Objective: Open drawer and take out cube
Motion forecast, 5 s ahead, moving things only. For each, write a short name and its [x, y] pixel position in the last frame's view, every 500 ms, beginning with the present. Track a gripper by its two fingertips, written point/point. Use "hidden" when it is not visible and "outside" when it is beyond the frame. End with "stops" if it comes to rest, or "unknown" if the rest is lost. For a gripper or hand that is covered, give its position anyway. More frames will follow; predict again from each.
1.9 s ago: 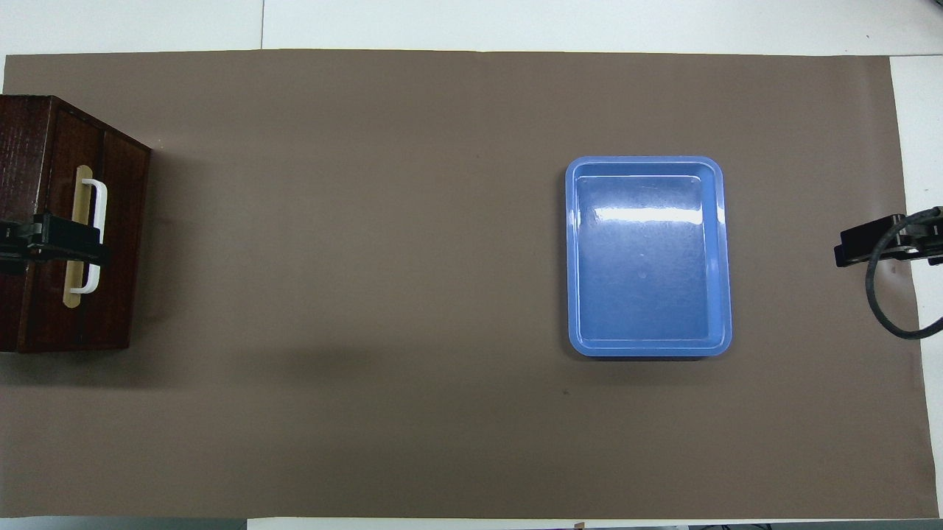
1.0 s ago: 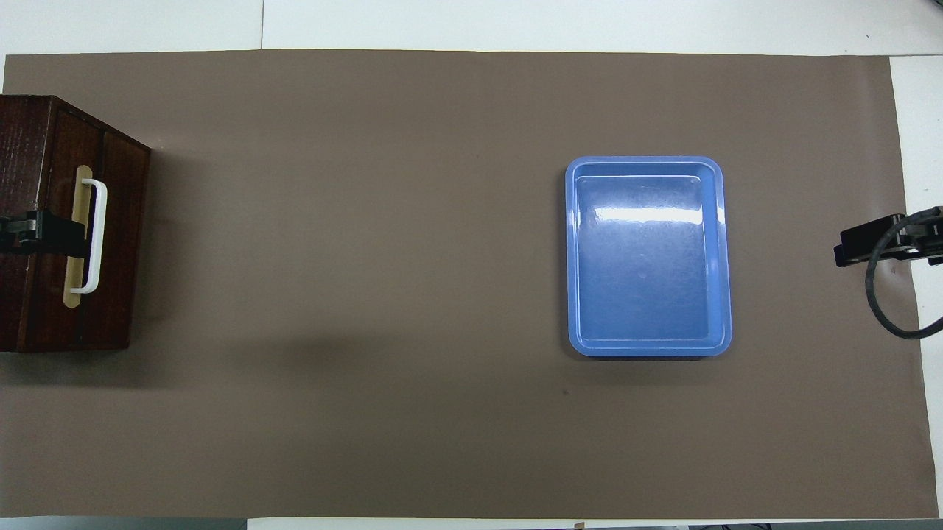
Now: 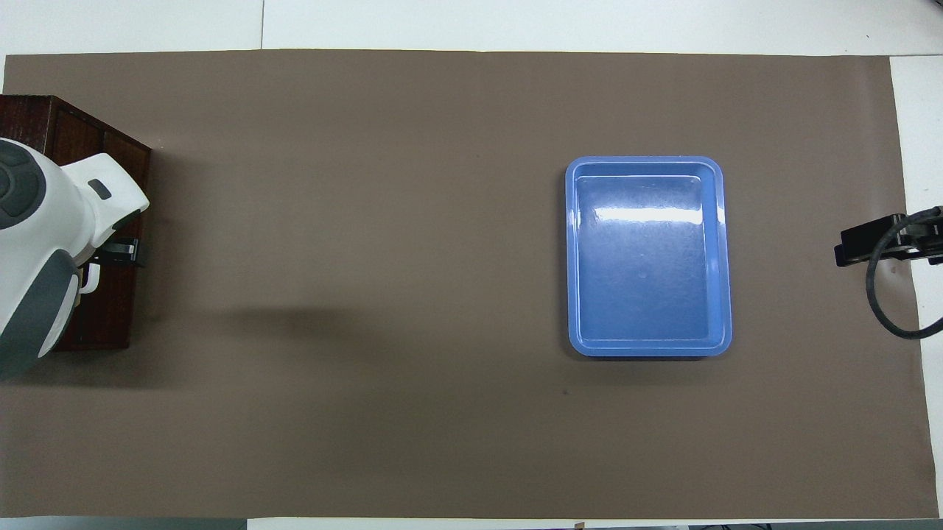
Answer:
wooden drawer with white handle: [35, 231] [35, 231] [35, 231] [35, 231] [35, 231] [35, 231] [36, 231] [40, 231] [58, 231] [86, 231] [103, 231]
yellow cube: hidden hidden hidden hidden hidden hidden hidden hidden [57, 237] [89, 239] [106, 239]
robot's left gripper: [120, 257]/[36, 248] [142, 255]/[66, 245] [149, 246]/[76, 235] [152, 245]/[81, 234] [159, 248]/[91, 236] [160, 246]/[92, 233] [161, 245]/[93, 233] [165, 245]/[98, 232] [191, 247]/[125, 235] [221, 253]/[158, 239] [236, 256]/[173, 242]

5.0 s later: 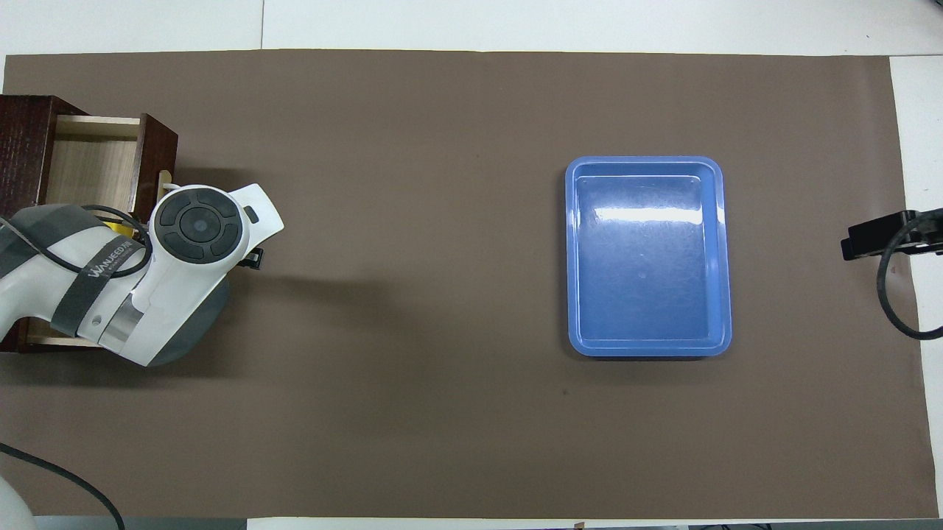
robot's left gripper: [236, 256]/[174, 242] [238, 253]/[174, 240] [233, 229]/[161, 222] [170, 174]/[98, 201] [64, 155]/[24, 219] [64, 188]/[44, 255] [74, 201]/[61, 265] [80, 198]/[71, 261] [91, 199]/[83, 259] [94, 205]/[87, 262] [93, 213]/[88, 260]

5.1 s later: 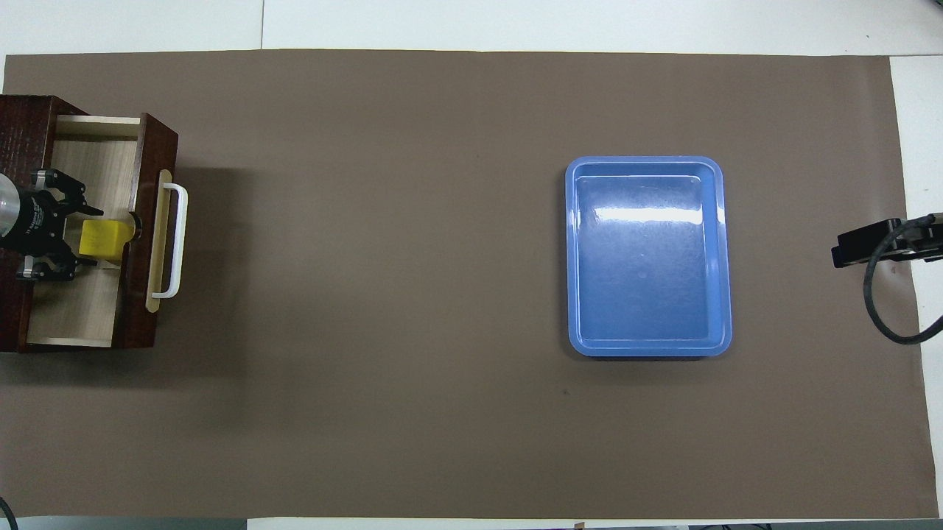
yellow cube: [106, 239] [103, 235] [69, 210] [193, 197] [321, 198] [354, 211] [360, 211] stops
robot's left gripper: [94, 215]/[89, 258] [90, 213]/[86, 247] [51, 190]/[45, 227] [163, 170]/[157, 209] [310, 182]/[311, 220] [335, 194]/[337, 232] [341, 194]/[344, 230] stops
robot's right gripper: [923, 252]/[839, 256] [875, 268]/[798, 252] [773, 303]/[710, 257] [620, 312]/[580, 247] [468, 304]/[454, 236] [446, 297]/[440, 232] [412, 285]/[405, 221] [399, 265]/[392, 201] [394, 257]/[388, 193] [385, 249]/[379, 184] [372, 258]/[365, 193]

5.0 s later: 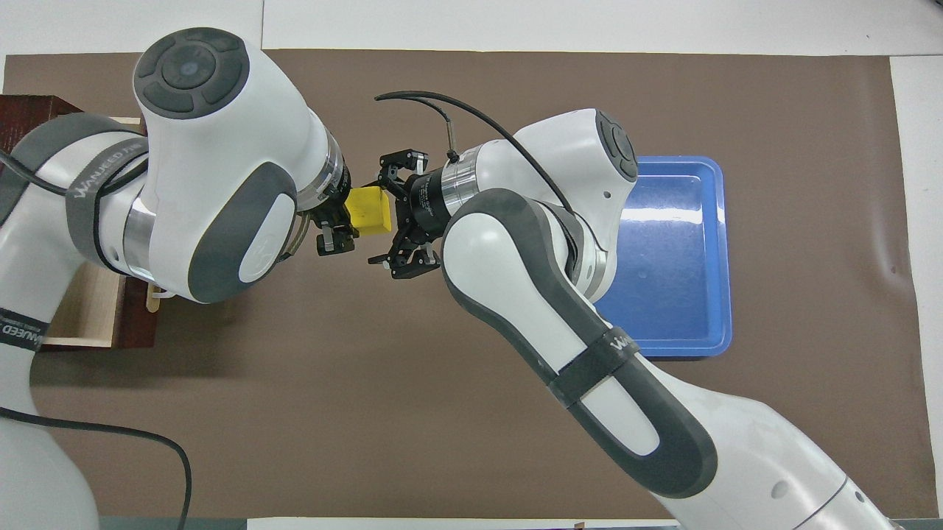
wooden drawer with white handle: [103, 231] [103, 231] [103, 231] [103, 231] [103, 231] [103, 231] [103, 231] [103, 231] [50, 231] [35, 231] [35, 231]
yellow cube: [367, 211] [368, 212] [370, 213] [370, 213] [373, 211] [383, 202] [554, 136] [594, 174] [635, 234] [655, 257] [655, 261]
robot's left gripper: [345, 194]/[350, 230] [346, 197]/[350, 234] [347, 199]/[351, 236] [347, 198]/[352, 235] [343, 180]/[351, 245] [325, 180]/[330, 243] [238, 189]/[234, 248] [149, 194]/[138, 253] [89, 193]/[75, 252] [74, 195]/[57, 254] [73, 195]/[54, 254]
robot's right gripper: [372, 258]/[365, 193] [371, 250]/[366, 196] [370, 238]/[367, 199] [370, 237]/[367, 198] [363, 245]/[359, 207] [420, 200]/[419, 162] [551, 156]/[555, 121] [610, 218]/[607, 186] [638, 258]/[633, 226] [651, 274]/[647, 243] [652, 279]/[648, 249]

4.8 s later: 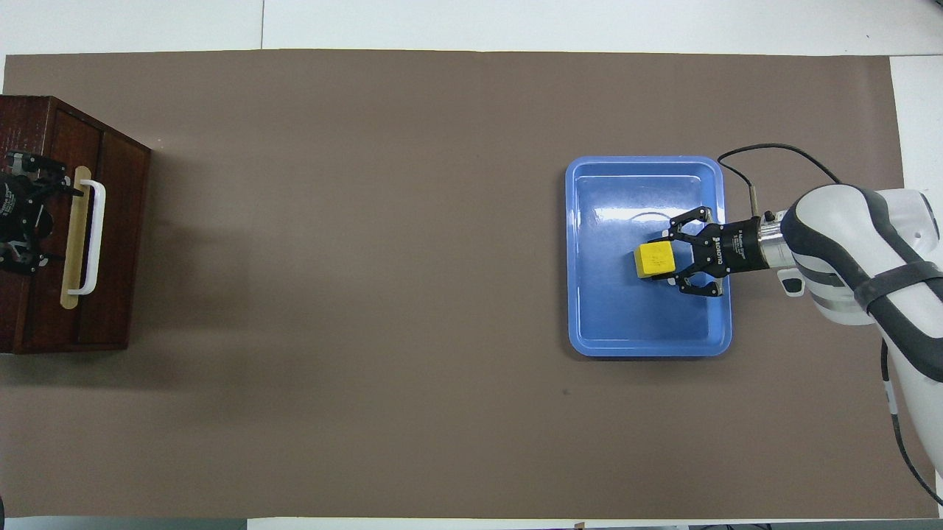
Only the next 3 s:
robot's left gripper: [72, 195]/[55, 254] [61, 188]/[33, 249] [94, 207]/[29, 249] [120, 235]/[46, 255] [150, 264]/[75, 264] [151, 264]/[77, 262] [152, 255]/[77, 257]
robot's right gripper: [651, 277]/[646, 246] [655, 285]/[650, 245] [660, 270]/[653, 215] [774, 243]/[726, 194] [916, 260]/[836, 275] outside/[864, 275] [922, 247]/[844, 258]

